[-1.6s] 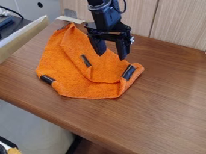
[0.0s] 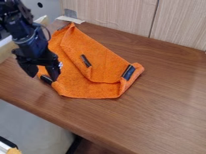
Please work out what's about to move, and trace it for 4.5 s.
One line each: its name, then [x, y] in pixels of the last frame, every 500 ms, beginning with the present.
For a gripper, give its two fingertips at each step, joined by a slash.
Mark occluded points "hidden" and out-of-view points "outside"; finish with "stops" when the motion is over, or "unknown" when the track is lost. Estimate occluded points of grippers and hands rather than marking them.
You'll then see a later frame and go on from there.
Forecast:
orange cloth with black tape: [84, 67] [85, 66] [85, 65] [88, 63] [93, 61] [98, 60] [100, 59] [100, 59] [97, 59] [97, 59]
black robot gripper: [33, 77]/[55, 81] [38, 78]/[54, 81] [42, 79]/[54, 81] [54, 73]/[63, 75] [72, 64]/[80, 65] [90, 55]/[97, 55] [102, 53]/[109, 54] [103, 60]/[112, 62] [94, 54]/[113, 54] [94, 30]/[114, 29]

